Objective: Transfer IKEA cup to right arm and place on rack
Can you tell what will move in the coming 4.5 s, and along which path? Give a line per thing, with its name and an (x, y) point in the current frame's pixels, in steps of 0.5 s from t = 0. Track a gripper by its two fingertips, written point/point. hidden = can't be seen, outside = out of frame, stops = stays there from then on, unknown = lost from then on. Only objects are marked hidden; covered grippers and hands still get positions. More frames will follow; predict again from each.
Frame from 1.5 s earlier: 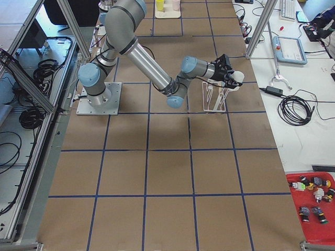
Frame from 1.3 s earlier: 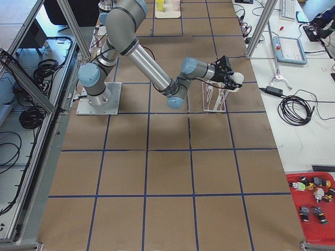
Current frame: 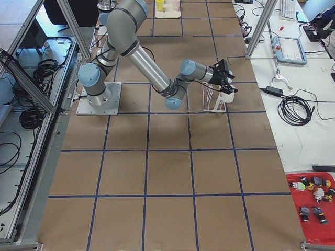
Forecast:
robot's right gripper: (235, 78)/(237, 91) (237, 68)/(240, 80) (225, 56)/(227, 69) (201, 47)/(202, 60) (188, 36)/(188, 48) (181, 33)/(179, 44) (177, 31)/(175, 42) stops

